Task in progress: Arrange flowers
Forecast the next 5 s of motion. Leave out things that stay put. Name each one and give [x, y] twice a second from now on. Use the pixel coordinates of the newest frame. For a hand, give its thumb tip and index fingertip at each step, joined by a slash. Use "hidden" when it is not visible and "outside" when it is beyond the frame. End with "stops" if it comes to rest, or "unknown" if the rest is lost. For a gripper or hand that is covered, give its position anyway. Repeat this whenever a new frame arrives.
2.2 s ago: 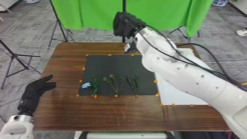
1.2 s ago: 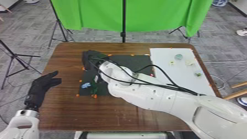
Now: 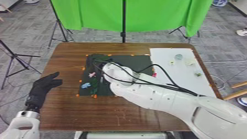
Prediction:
bluish-white rose head: [198, 75] [198, 75] [198, 75] [198, 75] [198, 75] hidden hidden [111, 48] [103, 60] [101, 68] [103, 72]
left hand: [62, 82]/[59, 73] [59, 83]/[56, 75] [58, 85]/[55, 76] [58, 86]/[54, 77] [59, 87]/[56, 78] [59, 88]/[56, 79] [59, 88]/[56, 79] [60, 85]/[57, 77] stops
right hand: [94, 75]/[87, 70] [96, 42]/[95, 31] [142, 52]/[145, 43] [188, 62]/[195, 56] [192, 71]/[201, 66] [197, 76]/[200, 74] [181, 49]/[180, 45] [124, 48]/[122, 44] [104, 62]/[101, 58] [102, 70]/[99, 67] [104, 74]/[101, 70]

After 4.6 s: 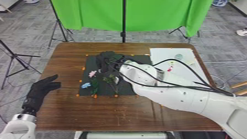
bluish-white rose head: [101, 70] [103, 73] [105, 75] [107, 77] [107, 76] stops
right hand: [102, 72]/[99, 68] [104, 74]/[101, 71] [106, 77]/[103, 74] [108, 79]/[104, 75] [109, 77]/[104, 73] [119, 57]/[117, 48] [138, 34]/[141, 22] [151, 46]/[153, 38] [165, 58]/[165, 53] [171, 65]/[169, 62] [148, 53]/[146, 50]

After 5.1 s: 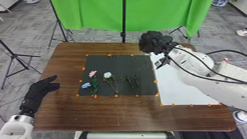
left hand: [59, 86]/[56, 76] [62, 85]/[59, 76] [63, 85]/[61, 76] stops
right hand: [143, 51]/[141, 47] [115, 65]/[112, 62] [113, 71]/[110, 68] [114, 76]/[111, 72] [116, 78]/[113, 75] [117, 80]/[113, 74] [120, 76]/[117, 69] [122, 73]/[123, 65] [115, 82]/[119, 75] [117, 90]/[120, 85] [119, 87]/[121, 81]

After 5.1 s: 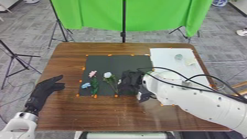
large cream flower head: [189, 62] [189, 62] hidden [189, 62] [189, 62] [189, 62] [168, 53] [147, 45] [132, 65] [129, 68] [130, 71]
right hand: [119, 86]/[122, 80] [120, 80]/[123, 73] [138, 41]/[142, 34] [176, 50]/[186, 41] [186, 63]/[193, 56] [187, 66]/[189, 61] [169, 56]/[170, 51] [150, 47]/[151, 41] [135, 68]/[134, 61] [132, 71]/[132, 64] [132, 74]/[133, 67]

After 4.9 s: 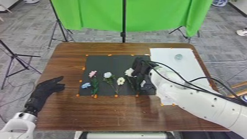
grey-teal flower head: [178, 57] [178, 57] [178, 57] [178, 57] [178, 57] [178, 57] hidden [178, 57] [177, 57] [172, 56] [160, 54]
left hand: [65, 86]/[63, 77] [65, 86]/[64, 76] [66, 86]/[64, 76] [66, 86]/[64, 76] [65, 86]/[63, 76] [65, 86]/[64, 76] [65, 86]/[64, 76] [64, 85]/[63, 75] [57, 82]/[57, 71] stops
right hand: [132, 75]/[133, 68] [132, 69]/[132, 63] [130, 73]/[130, 66] [133, 73]/[133, 67] [135, 76]/[134, 69] [138, 63]/[138, 56] [159, 51]/[167, 44] [172, 58]/[178, 52] [176, 58]/[177, 54] [171, 56]/[173, 52] [161, 55]/[161, 51]

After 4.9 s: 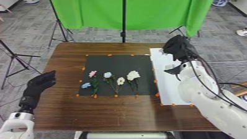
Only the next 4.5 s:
grey-teal flower head: [163, 51] [149, 69] [144, 77] [141, 82] stops
left hand: [55, 82]/[55, 71] [56, 82]/[56, 72] [58, 81]/[58, 72] [59, 81]/[59, 73] [59, 81]/[59, 73] [59, 81]/[59, 72] [60, 79]/[60, 71] [62, 76]/[61, 69] [64, 68]/[63, 61] [65, 68]/[54, 62]
right hand: [164, 51]/[164, 47] [151, 71]/[151, 66] [145, 78]/[145, 74] [141, 81]/[143, 78] [140, 81]/[143, 76] [155, 73]/[153, 61] [170, 66]/[169, 52] [180, 61]/[185, 51] [176, 65]/[179, 59] [176, 69]/[179, 63]

